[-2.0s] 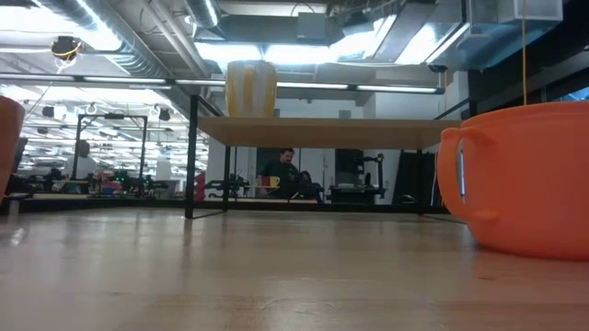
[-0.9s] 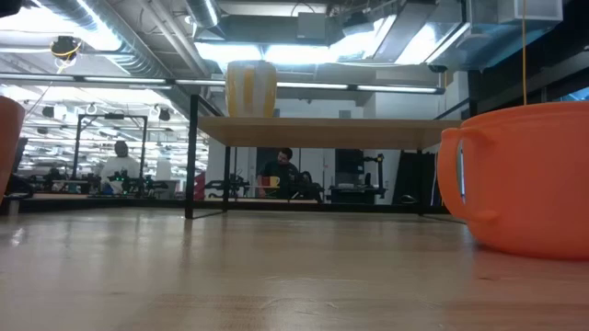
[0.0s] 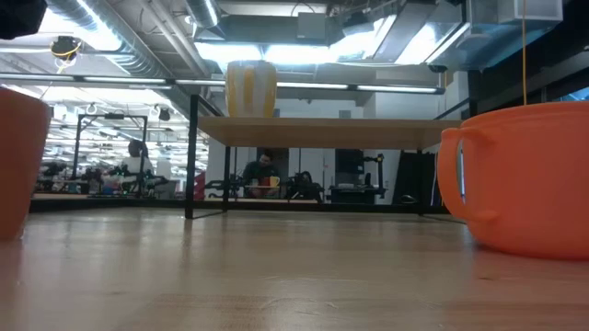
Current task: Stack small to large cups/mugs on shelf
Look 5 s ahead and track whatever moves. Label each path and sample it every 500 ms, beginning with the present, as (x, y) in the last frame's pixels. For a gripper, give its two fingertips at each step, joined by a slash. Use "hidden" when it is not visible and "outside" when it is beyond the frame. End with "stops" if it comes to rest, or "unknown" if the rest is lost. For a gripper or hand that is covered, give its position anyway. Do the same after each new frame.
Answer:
tall orange ceramic mug: (13, 163) (22, 132) (104, 85) (233, 27) (316, 26) (324, 61) (313, 72) (315, 86) (318, 86) stops
robot's left gripper: outside outside (116, 24)/(117, 22) outside (296, 17)/(296, 16) (306, 57)/(307, 57) (299, 66)/(300, 66) (301, 83)/(302, 83) (307, 81)/(308, 80) (307, 81)/(308, 80) (308, 76)/(311, 74)

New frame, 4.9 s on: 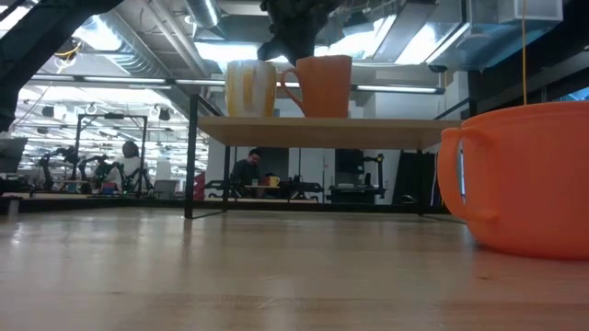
robot's left gripper: (309, 77)/(312, 74) (306, 75)/(308, 73) (304, 78)/(306, 77) (304, 85)/(305, 84) (308, 84)/(312, 81) (308, 83)/(313, 79) (299, 70)/(304, 65) (294, 57)/(297, 53) (280, 62)/(282, 58) (288, 72)/(288, 72) (286, 73)/(286, 73)

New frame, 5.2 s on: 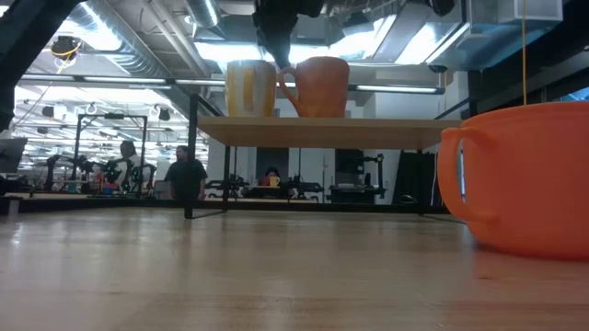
robot's left gripper: (285, 73)/(285, 73) (283, 87)/(283, 87) (287, 89)/(287, 89) (298, 85)/(298, 85) (300, 85)/(300, 85) (300, 84)/(300, 84) (301, 84)/(301, 84) (301, 84)/(301, 84) (304, 83)/(304, 83) stops
robot's right gripper: outside (347, 4)/(347, 4) (349, 26)/(349, 26) (353, 42)/(353, 42) (353, 47)/(353, 47) (352, 51)/(352, 51) (352, 54)/(352, 54) (351, 59)/(351, 59) (351, 64)/(351, 64) stops

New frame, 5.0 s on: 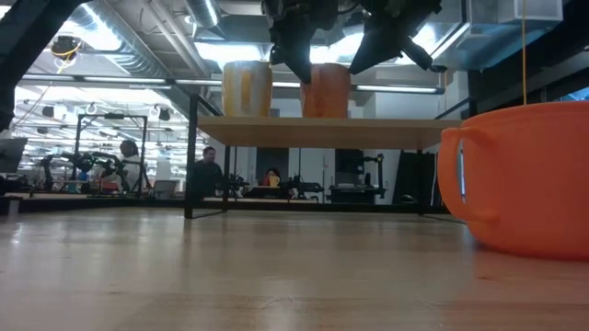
robot's left gripper: (308, 83)/(308, 83) (311, 82)/(311, 82) (314, 81)/(314, 81) (313, 81)/(313, 81) (304, 85)/(304, 85) (288, 75)/(288, 75) (267, 75)/(267, 75) (261, 76)/(261, 76) (261, 73)/(261, 73) (261, 73)/(261, 73) (256, 49)/(256, 49)

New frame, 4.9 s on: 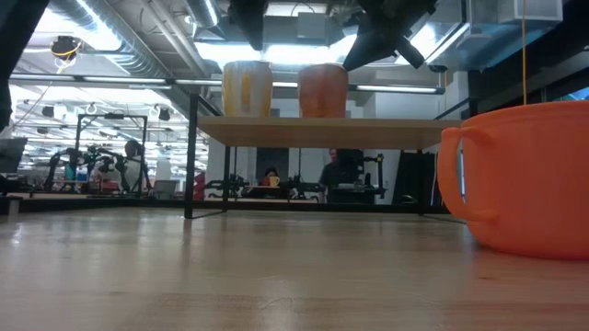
robot's left gripper: (258, 54)/(258, 54) (259, 63)/(259, 63) (258, 66)/(258, 66) (253, 83)/(253, 83) (263, 63)/(263, 63) (207, 46)/(207, 46) (217, 72)/(217, 72) (226, 78)/(226, 78) (231, 75)/(231, 75) (221, 77)/(221, 76) outside
robot's right gripper: (345, 64)/(346, 65) (343, 62)/(345, 64) (344, 63)/(345, 64) (344, 63)/(346, 65) (345, 64)/(346, 65) (350, 69)/(351, 70) (343, 62)/(345, 64) (343, 63)/(345, 64) (344, 63)/(345, 64) (345, 65)/(347, 66) outside

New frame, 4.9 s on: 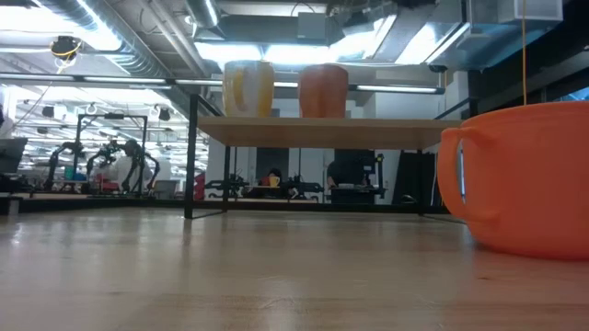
wide bright orange plastic cup: (532, 180) (532, 180) (532, 180) (532, 180) (536, 179) (548, 177) (509, 142) (435, 86) (405, 69) (406, 78) (407, 85)
robot's left gripper: outside outside outside (168, 11)/(168, 11) (159, 16)/(159, 16) (160, 21)/(160, 21) (162, 19)/(162, 19) (167, 7)/(167, 7) (163, 5)/(163, 5) (166, 8)/(166, 8) (168, 9)/(168, 9)
robot's right gripper: outside (499, 15)/(500, 19) (558, 77)/(575, 87) outside (584, 132)/outside outside (545, 89)/(547, 90) (445, 30)/(446, 31) (427, 73)/(428, 73) (416, 82)/(417, 82) (414, 89)/(414, 89)

